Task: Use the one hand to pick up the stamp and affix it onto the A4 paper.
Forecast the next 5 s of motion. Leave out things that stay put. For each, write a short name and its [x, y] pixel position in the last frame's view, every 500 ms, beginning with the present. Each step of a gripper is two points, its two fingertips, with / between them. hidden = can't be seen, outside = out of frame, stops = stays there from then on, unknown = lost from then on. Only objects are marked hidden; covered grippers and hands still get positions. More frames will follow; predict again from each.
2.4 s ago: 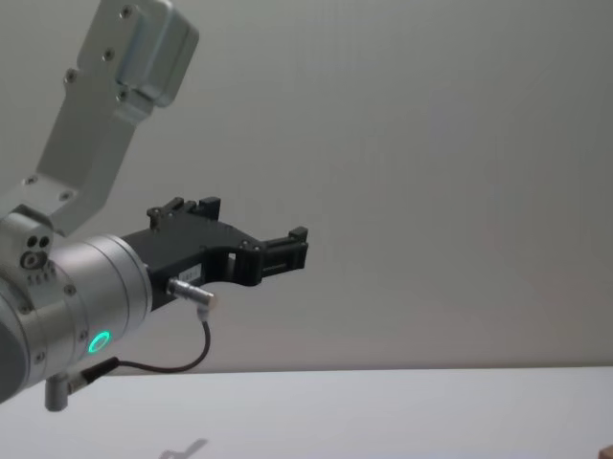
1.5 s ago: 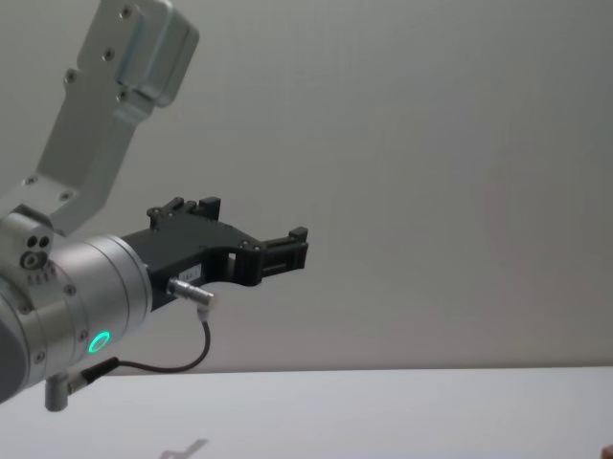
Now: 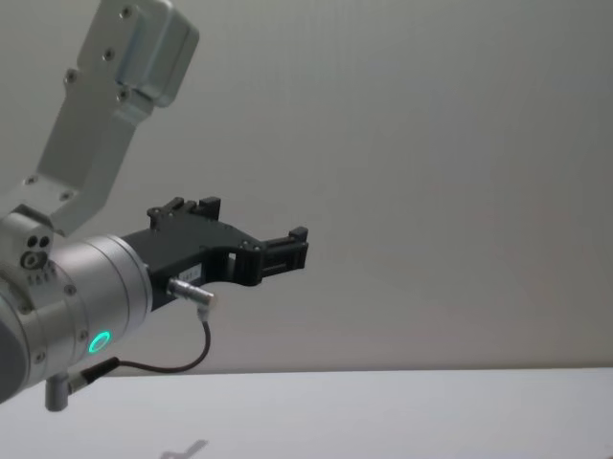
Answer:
wooden stamp: hidden [594, 427] [519, 370] [410, 393] [352, 433] hidden hidden hidden hidden hidden hidden
right gripper: outside [582, 421]/[609, 412] [504, 357]/[529, 348] [392, 378]/[419, 367] [332, 432]/[360, 418] outside outside outside outside outside outside

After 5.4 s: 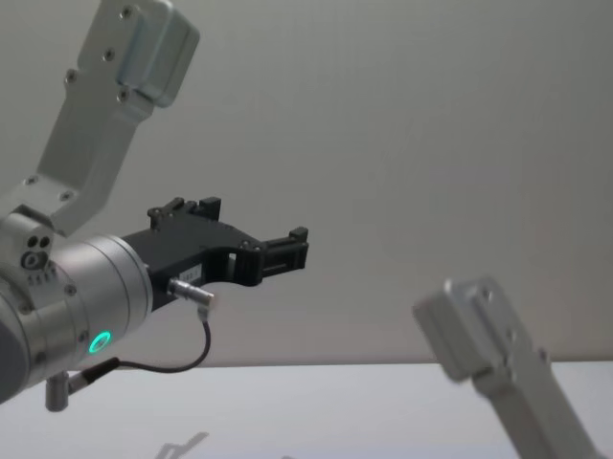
wooden stamp: hidden [294, 405] [366, 363] [467, 322] [564, 321] [603, 353] [608, 389] [611, 424] [609, 442] [608, 451] [609, 453]
right gripper: outside [275, 405]/[306, 394] [347, 360]/[376, 350] [448, 317]/[475, 309] [550, 319]/[573, 312] [596, 341]/[611, 334] outside outside outside outside outside

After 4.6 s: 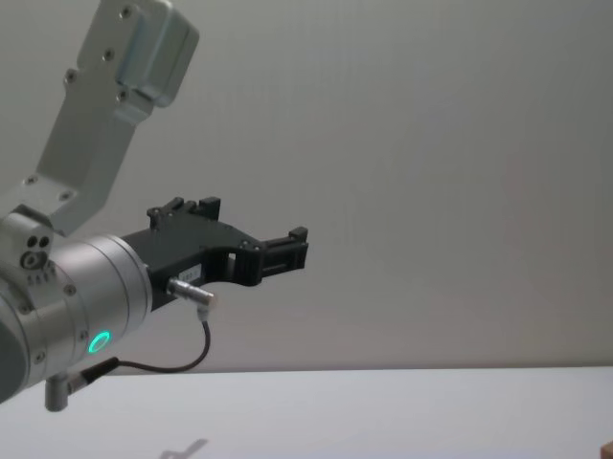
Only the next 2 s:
right gripper: outside outside outside [568, 384]/[611, 363] [578, 343]/[611, 322]

